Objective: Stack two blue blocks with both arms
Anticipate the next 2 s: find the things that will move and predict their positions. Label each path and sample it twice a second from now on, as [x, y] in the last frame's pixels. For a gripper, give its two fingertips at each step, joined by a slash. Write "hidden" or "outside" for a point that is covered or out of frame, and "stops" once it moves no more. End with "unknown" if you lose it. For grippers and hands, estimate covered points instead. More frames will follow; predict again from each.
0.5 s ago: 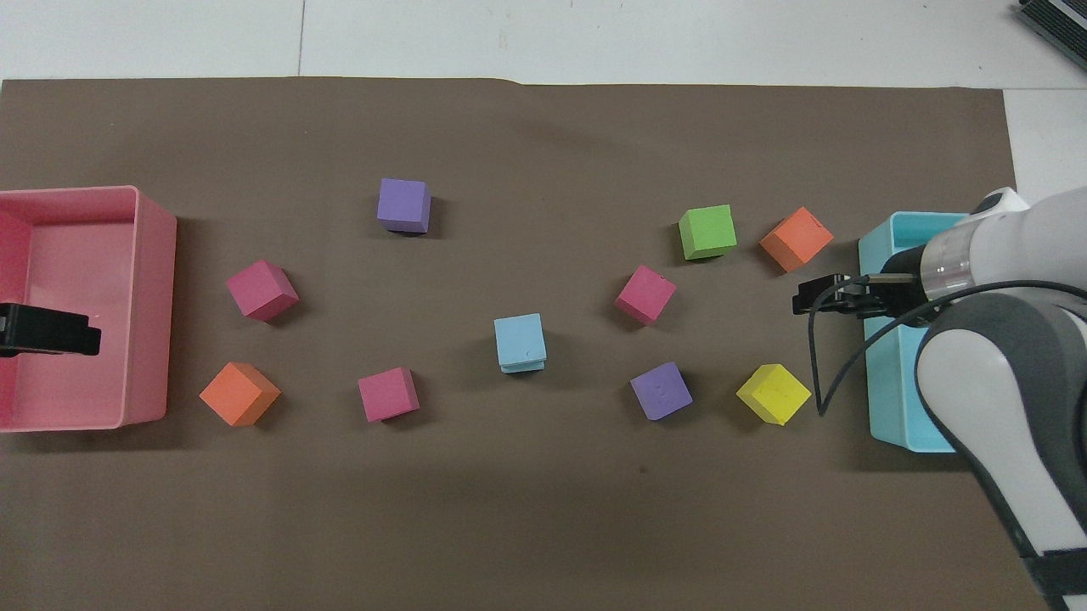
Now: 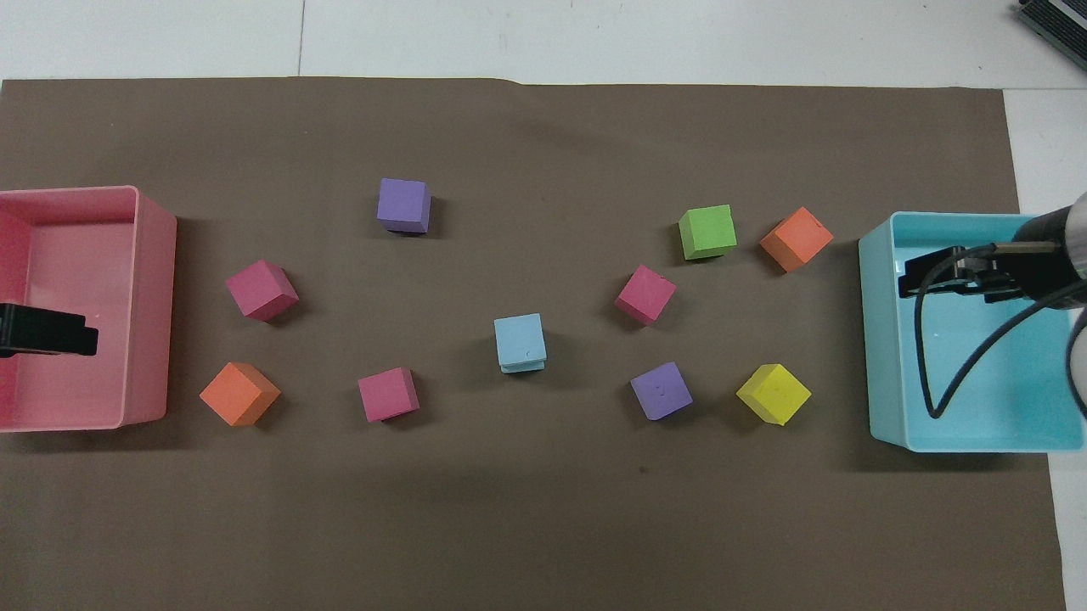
robot's right gripper: [987, 292]/[907, 287] [1071, 304]/[978, 293] outside/[1003, 304] stops

